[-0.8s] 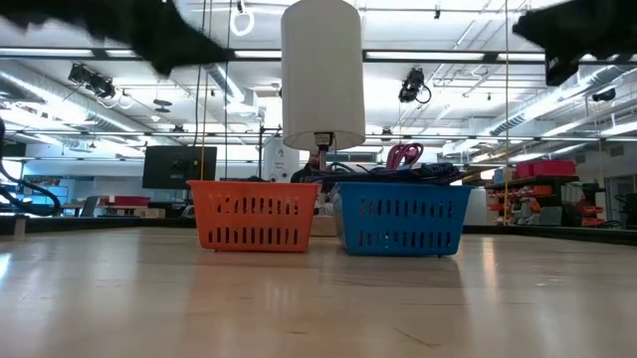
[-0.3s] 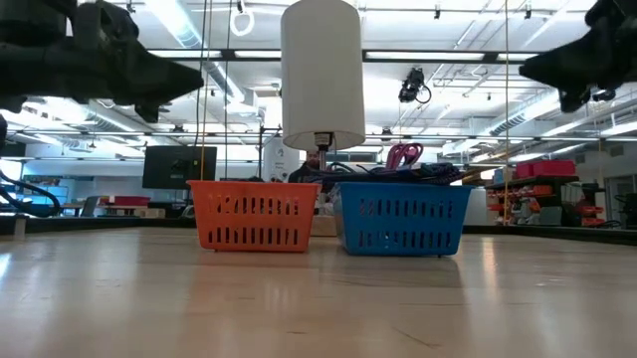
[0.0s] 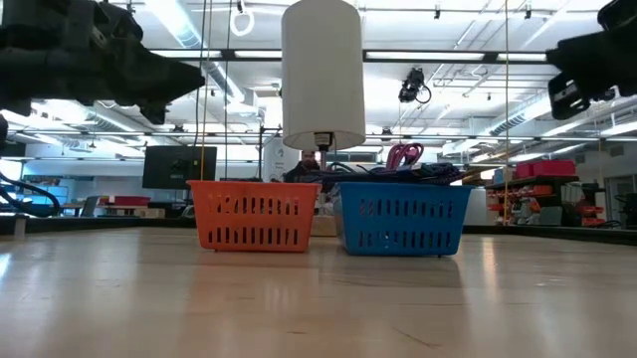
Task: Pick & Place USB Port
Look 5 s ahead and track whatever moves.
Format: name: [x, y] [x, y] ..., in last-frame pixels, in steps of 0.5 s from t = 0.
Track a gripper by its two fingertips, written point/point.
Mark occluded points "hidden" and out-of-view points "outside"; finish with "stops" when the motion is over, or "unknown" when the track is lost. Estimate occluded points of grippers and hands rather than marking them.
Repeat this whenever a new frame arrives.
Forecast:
robot's left gripper: [204, 78]/[200, 71] [208, 71]/[204, 63] [211, 83]/[209, 76] [197, 42]/[193, 33] outside outside outside outside outside [172, 93]/[168, 87] [173, 94]/[169, 86]
robot's right gripper: [557, 46]/[547, 54] [547, 63]/[538, 70] [549, 63]/[540, 69] [551, 39]/[542, 46] [527, 50]/[520, 57] [491, 82]/[490, 86] [489, 90]/[489, 94] stops

